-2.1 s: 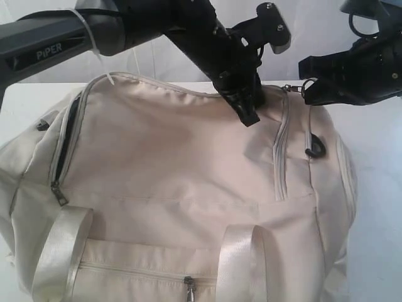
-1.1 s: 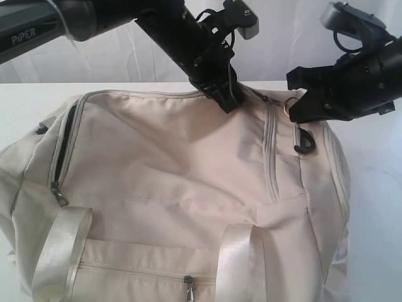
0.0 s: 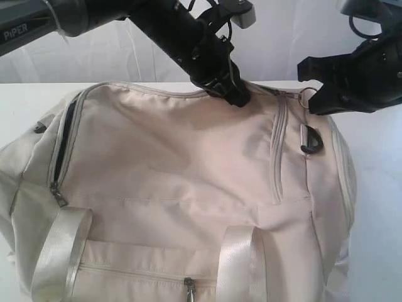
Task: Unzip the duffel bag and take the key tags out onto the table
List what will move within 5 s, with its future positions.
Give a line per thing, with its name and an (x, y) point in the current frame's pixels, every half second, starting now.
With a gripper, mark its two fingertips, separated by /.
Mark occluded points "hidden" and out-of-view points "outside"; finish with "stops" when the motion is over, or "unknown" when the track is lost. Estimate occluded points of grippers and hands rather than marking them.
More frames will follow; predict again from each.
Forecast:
robot's left gripper: (233, 98)/(235, 99) (238, 102)/(240, 104) (248, 91)/(250, 93) (237, 75)/(240, 77) (235, 73)/(237, 75) (239, 85)/(242, 86) (234, 83)/(236, 84) (229, 82)/(231, 83) (210, 73)/(228, 83) (197, 83)/(215, 96) (198, 73)/(200, 75)
robot's right gripper: (321, 115)/(322, 115) (286, 118)/(287, 118) (282, 137)/(283, 137) (287, 137)/(288, 137) (296, 131)/(296, 131) (308, 143)/(309, 143) (321, 206)/(322, 206) (322, 224)/(325, 224) (305, 214)/(346, 218) (305, 220)/(346, 224) (305, 221)/(346, 223)

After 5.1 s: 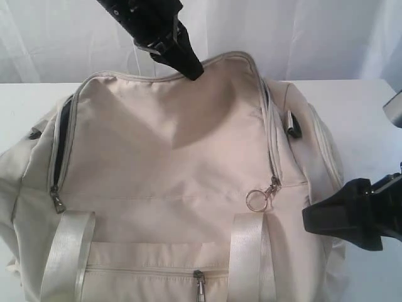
robot's left gripper: (196, 73)/(198, 75) (197, 92)/(200, 93) outside outside (44, 274)/(45, 278) (4, 248)/(6, 252) (7, 229)/(8, 232) (59, 218)/(61, 220) (66, 223)/(67, 224) (73, 214)/(74, 215) (81, 216)/(83, 218)
robot's right gripper: (305, 221)/(346, 223) (318, 218)/(356, 215) (303, 179)/(333, 189) (301, 179)/(322, 188) (290, 163)/(290, 163) (308, 139)/(308, 139) (322, 97)/(322, 97) (184, 209)/(184, 208) (284, 289)/(284, 289) (283, 283)/(283, 283) (295, 256)/(295, 256)

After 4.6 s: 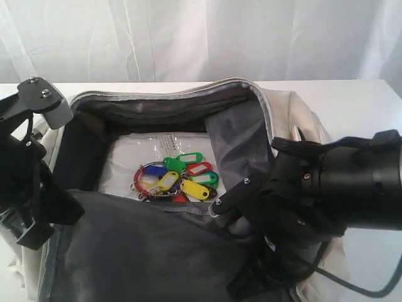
beige duffel bag: (177, 195) (178, 191) (178, 191) (178, 191) (178, 191) (178, 191) (178, 191) (178, 191) (178, 191) (178, 191) (188, 191)
ring of colourful key tags: (177, 179) (180, 173) (186, 172) (192, 171) (198, 170) (190, 139) (183, 109) (141, 92) hidden hidden (36, 208)
robot's left gripper: (73, 213)/(75, 215) (86, 213)/(88, 214) (148, 162)/(151, 161) (134, 182)/(166, 176) (164, 183)/(179, 177) (173, 154)/(180, 152) (158, 77)/(165, 75) (102, 50)/(111, 49) outside outside (59, 166)/(68, 167)
robot's right gripper: (283, 280)/(283, 280) (293, 248)/(293, 248) (381, 165)/(381, 165) (367, 165)/(367, 165) (367, 163)/(367, 163) (371, 158)/(371, 158) (375, 153)/(375, 153) (377, 152)/(377, 152) (377, 152)/(377, 151) (376, 154)/(376, 154) (375, 155)/(375, 155)

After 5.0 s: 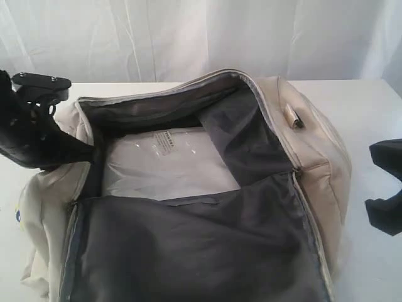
beige duffel bag: (188, 191) (220, 191) (218, 189) stops
ring of colourful key tags: (36, 208) (85, 176) (57, 192) (40, 201) stops
robot's left gripper: (59, 166)/(68, 167) (130, 152)/(137, 153) (37, 120)/(47, 122) (54, 164)/(77, 169) (4, 86)/(40, 92) outside stops
robot's right gripper: (375, 155)/(375, 155) (381, 149)/(381, 149) (382, 149)/(382, 149) (382, 149)/(382, 149) (384, 148)/(384, 148) (387, 146)/(387, 146) (385, 153)/(385, 153) stops

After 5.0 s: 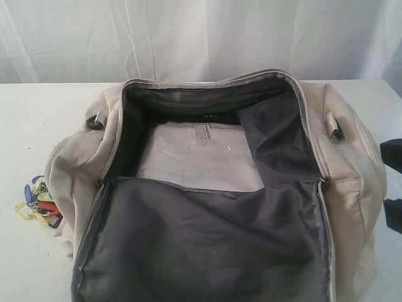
robot's right gripper: (385, 153)/(385, 153) (385, 153)/(385, 153) (385, 153)/(385, 153) (385, 153)/(385, 153) outside outside outside outside outside outside outside

